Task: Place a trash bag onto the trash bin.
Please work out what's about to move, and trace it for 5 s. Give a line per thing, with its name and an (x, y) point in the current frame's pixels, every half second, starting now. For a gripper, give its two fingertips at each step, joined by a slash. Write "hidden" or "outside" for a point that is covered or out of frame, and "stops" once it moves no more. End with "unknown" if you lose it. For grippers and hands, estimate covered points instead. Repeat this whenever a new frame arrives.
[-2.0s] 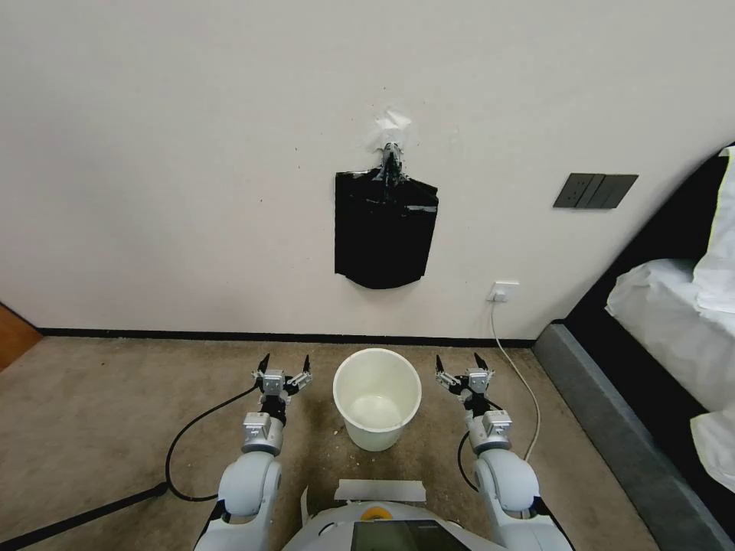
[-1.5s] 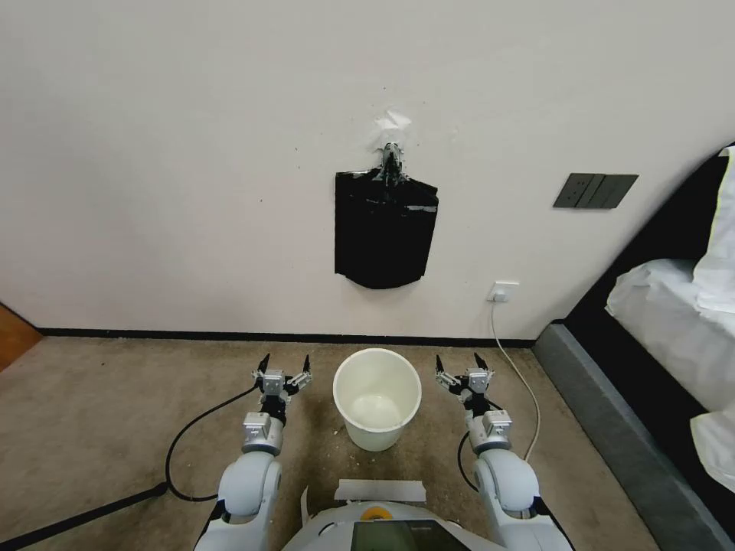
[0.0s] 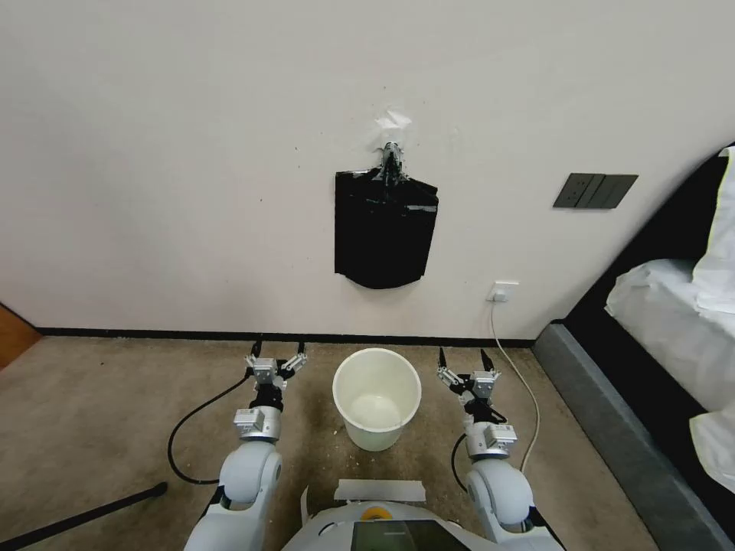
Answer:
robot's left gripper: (263, 334)/(303, 333) (264, 341)/(304, 341) (253, 347)/(294, 346) (240, 350)/(283, 348) (230, 350)/(275, 348) (227, 351)/(271, 348) (222, 349)/(268, 345) (220, 350)/(266, 345) (222, 350)/(267, 345) (230, 348)/(274, 343) (232, 348)/(276, 343)
robot's right gripper: (480, 350)/(440, 348) (474, 331)/(436, 331) (427, 260)/(397, 256) (395, 207)/(375, 186) (401, 179)/(388, 151) (394, 175)/(380, 146) (389, 169)/(380, 149) (389, 162)/(387, 158) (388, 186)/(388, 186) (390, 225)/(390, 225) (381, 256)/(381, 256)

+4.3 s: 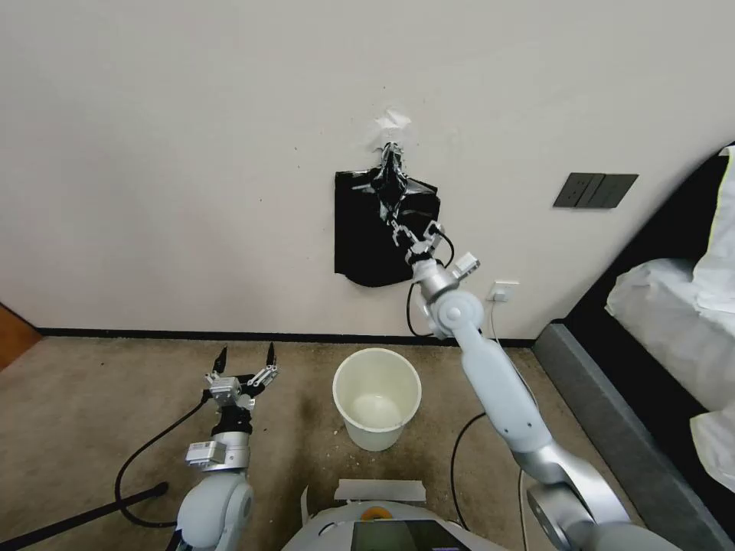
black trash bag: (386, 225) (387, 227) (388, 228) (388, 232) (388, 236) (388, 240) stops
robot's left gripper: (227, 349)/(271, 345) (230, 349)/(274, 344) (235, 347)/(279, 343) (239, 345)/(283, 341) (243, 343)/(287, 340) (250, 330)/(295, 330) (283, 307)/(327, 318) (313, 267)/(352, 287) (341, 252)/(375, 277) (345, 250)/(377, 272) (350, 251)/(369, 262)
robot's right gripper: (389, 212)/(389, 212) (386, 240)/(386, 240) (380, 268)/(380, 268) (377, 285)/(377, 285) (374, 299)/(374, 299) (375, 313)/(375, 313) (372, 328)/(372, 328) (363, 331)/(363, 331) (367, 322)/(367, 322) stops

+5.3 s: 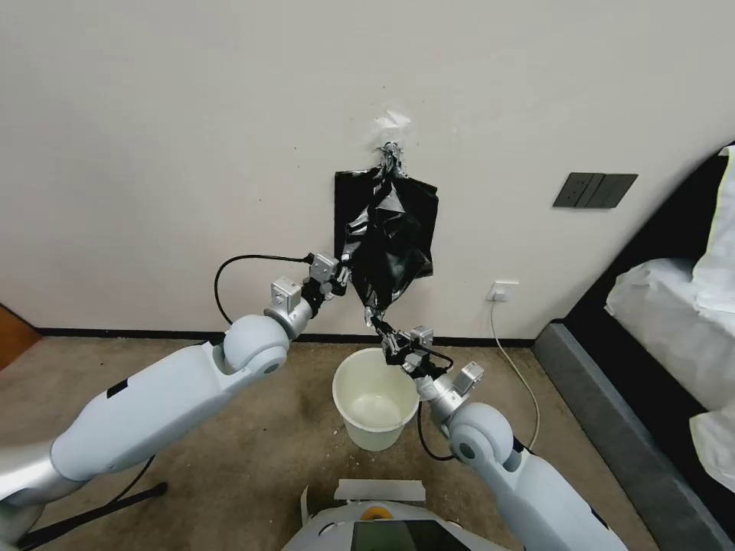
black trash bag: (386, 242) (380, 243) (380, 241) (380, 241) (380, 240) (380, 238) (379, 239) (378, 260) (380, 306) (378, 328) (380, 342)
robot's left gripper: (353, 255)/(357, 256) (343, 245)/(343, 245) (344, 246)/(344, 246) (343, 251)/(344, 251) (345, 249)/(345, 249) (346, 248)/(347, 248) (338, 253)/(338, 253) (333, 277)/(333, 278) (336, 287)/(336, 287) (338, 283)/(338, 283) (352, 303)/(353, 303)
robot's right gripper: (372, 318)/(372, 318) (389, 311)/(383, 313) (438, 289)/(408, 306) (406, 241)/(368, 276) (400, 224)/(375, 257) (400, 245)/(393, 256) (410, 246)/(410, 246) (414, 265)/(414, 265) (413, 285)/(413, 285) (413, 289)/(413, 289) (428, 313)/(428, 313)

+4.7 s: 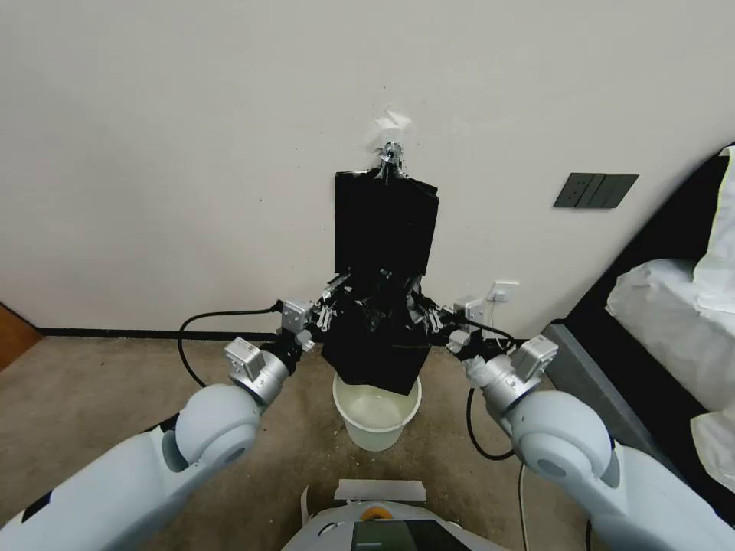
black trash bag: (377, 329) (382, 350) (380, 368) (379, 378) (381, 386) (381, 395) (379, 403) stops
robot's left gripper: (340, 293)/(340, 293) (352, 316)/(352, 316) (340, 341)/(340, 341) (339, 365)/(339, 365) (333, 389)/(334, 389) (330, 406)/(330, 406) (328, 418)/(328, 418) (322, 406)/(322, 406) (313, 408)/(328, 409) (298, 405)/(333, 410) (285, 393)/(324, 400)
robot's right gripper: (414, 298)/(414, 298) (425, 325)/(424, 325) (419, 356)/(418, 356) (414, 376)/(414, 376) (425, 395)/(425, 395) (426, 414)/(426, 414) (418, 419)/(418, 419) (419, 415)/(419, 415) (429, 426)/(417, 423) (449, 430)/(417, 424) (452, 401)/(414, 399)

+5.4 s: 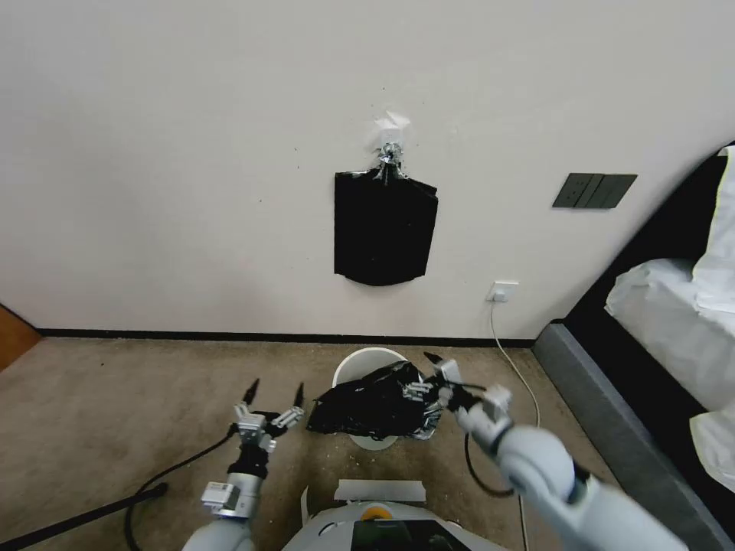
black trash bag: (377, 403) (377, 403) (377, 403) (378, 402) (375, 400) (370, 398) (367, 393) (365, 387) (362, 391) stops
robot's left gripper: (258, 380)/(300, 384) (257, 391)/(300, 397) (240, 388)/(286, 393) (236, 382)/(282, 386) (235, 385)/(281, 387) (237, 384)/(283, 386) (244, 378)/(289, 381) (245, 374)/(289, 376) (244, 375)/(289, 376) (249, 376)/(293, 377) (255, 376)/(299, 378)
robot's right gripper: (422, 351)/(391, 369) (400, 331)/(379, 351) (386, 340)/(370, 361) (382, 348)/(372, 361) (377, 355)/(376, 356) (384, 356)/(383, 357) (405, 351)/(404, 351) (421, 361)/(419, 361) (413, 376)/(411, 376) (423, 374)/(410, 372) (400, 357)/(370, 374)

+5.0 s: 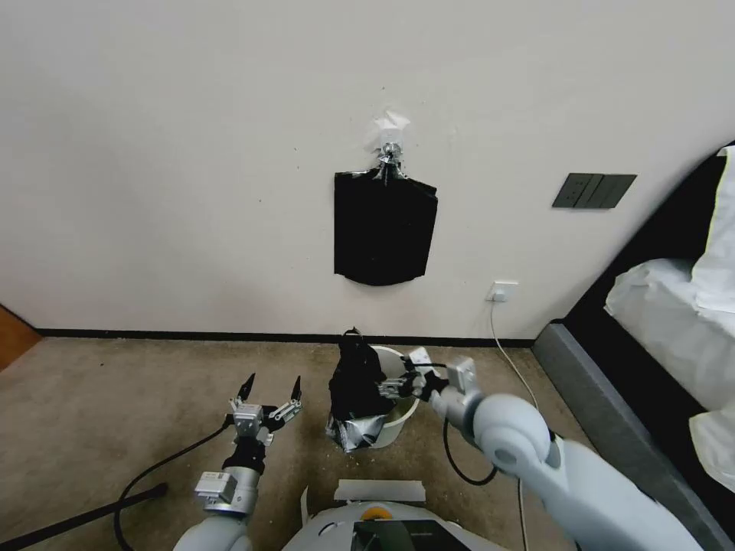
black trash bag: (361, 394) (361, 394) (361, 394) (361, 393) (361, 393) (361, 393) (362, 392) (363, 391) (361, 388) (361, 370) (365, 346)
white trash bin: (376, 395) (376, 395) (376, 395) (376, 394) (376, 394) (376, 393) (377, 393) (377, 393) (376, 391) (378, 383) (382, 373)
robot's left gripper: (255, 376)/(299, 378) (259, 376)/(303, 379) (262, 374)/(305, 377) (268, 373)/(310, 376) (299, 363)/(335, 370) (320, 365)/(353, 373) (327, 375)/(358, 380) (335, 379)/(348, 380) (340, 382)/(340, 382) (336, 364)/(336, 364) (343, 334)/(344, 334)
robot's right gripper: (400, 357)/(370, 374) (386, 355)/(355, 369) (377, 371)/(361, 378) (374, 373)/(373, 373) (376, 366)/(376, 366) (379, 366)/(378, 366) (382, 368)/(382, 368) (383, 366)/(383, 366) (382, 365)/(382, 366) (386, 340)/(386, 341) (414, 296)/(414, 296)

